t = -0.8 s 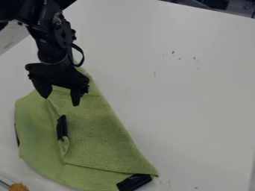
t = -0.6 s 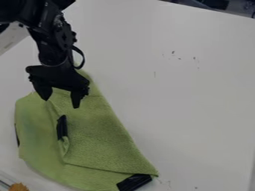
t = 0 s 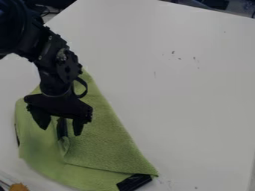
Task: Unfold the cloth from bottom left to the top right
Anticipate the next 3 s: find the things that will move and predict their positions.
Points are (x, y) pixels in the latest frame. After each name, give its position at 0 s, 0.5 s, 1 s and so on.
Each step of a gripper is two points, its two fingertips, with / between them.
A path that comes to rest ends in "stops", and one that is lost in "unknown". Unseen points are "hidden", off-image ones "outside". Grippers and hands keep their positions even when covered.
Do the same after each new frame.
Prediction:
green cloth: (76, 132) (76, 132) (76, 132) (77, 129) (94, 125) (113, 121) (124, 119)
black robot gripper: (44, 129)/(77, 135) (55, 134)/(69, 137) (67, 117)/(76, 119) (102, 96)/(110, 97) (150, 92)/(158, 93) (180, 91)/(188, 92) (185, 91)/(200, 94)

